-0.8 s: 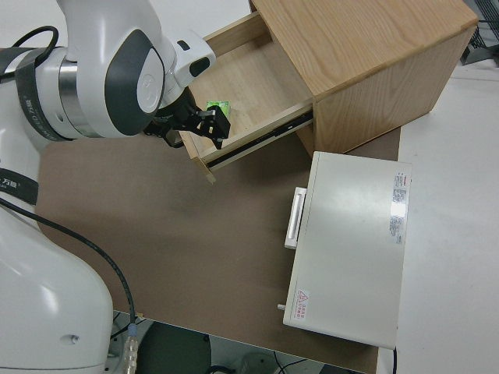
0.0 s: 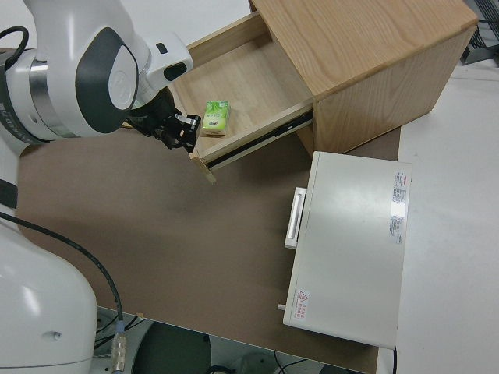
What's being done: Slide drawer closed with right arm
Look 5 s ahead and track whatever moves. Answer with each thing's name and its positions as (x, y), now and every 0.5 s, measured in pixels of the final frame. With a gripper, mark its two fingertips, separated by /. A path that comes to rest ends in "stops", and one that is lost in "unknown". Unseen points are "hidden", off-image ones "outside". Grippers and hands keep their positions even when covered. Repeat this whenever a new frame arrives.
wooden drawer with black handle: (232, 93) (232, 93) (232, 93) (232, 93) (232, 93) (237, 91) (243, 88) (255, 82) (288, 65) (322, 49) (332, 44)
small green tissue pack: (216, 118) (216, 118) (216, 118) (216, 118) (216, 118) (222, 115) (228, 111) (233, 108) hidden hidden hidden
black robot gripper: (190, 152)/(175, 148) (145, 157)/(131, 157) (100, 162)/(87, 166) (110, 164)/(98, 169) (128, 164)/(118, 170) (149, 155)/(140, 160) (170, 144)/(161, 149) (194, 133)/(186, 137) (231, 119)/(223, 123) (268, 105)/(260, 110) (274, 100)/(266, 104)

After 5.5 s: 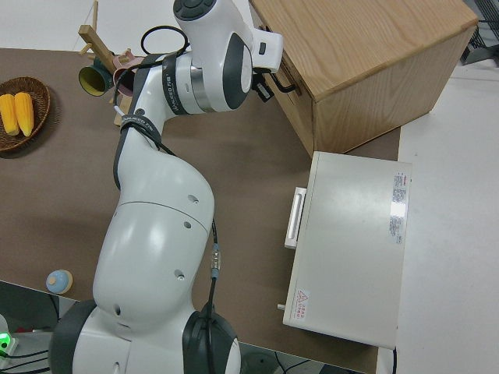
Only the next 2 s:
black robot gripper: (272, 97)/(265, 101) (243, 114)/(229, 117) (214, 132)/(193, 132) (197, 145)/(166, 143) (203, 146)/(157, 145)

